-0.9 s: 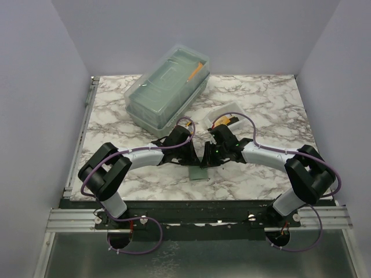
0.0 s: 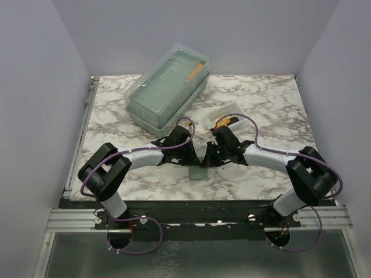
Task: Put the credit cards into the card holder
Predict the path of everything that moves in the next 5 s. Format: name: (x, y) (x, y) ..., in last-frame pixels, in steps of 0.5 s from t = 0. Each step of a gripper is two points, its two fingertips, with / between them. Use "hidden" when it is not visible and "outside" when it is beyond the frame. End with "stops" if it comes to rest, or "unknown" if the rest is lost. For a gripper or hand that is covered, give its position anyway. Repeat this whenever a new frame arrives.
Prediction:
green card holder: (198, 169) (198, 169) (198, 169) (198, 169) (198, 169) (197, 168) (198, 173) (199, 176) (199, 176) (163, 158) (152, 153)
robot's left gripper: (199, 163)/(200, 163) (198, 164)/(199, 163) (192, 167)/(192, 166) (192, 166)/(192, 166) (192, 166)/(192, 166) (191, 166)/(191, 166) (190, 163)/(190, 163) (182, 157)/(190, 154) (163, 137)/(178, 133) (129, 121)/(145, 117) (97, 118)/(116, 113)
robot's right gripper: (201, 166)/(201, 166) (201, 166)/(201, 166) (200, 165)/(200, 165) (199, 165)/(199, 165) (198, 164)/(198, 164) (196, 164)/(196, 164) (194, 170)/(194, 170) (196, 164)/(210, 164) (196, 180)/(212, 175) (163, 159)/(169, 156) (147, 137)/(164, 127)

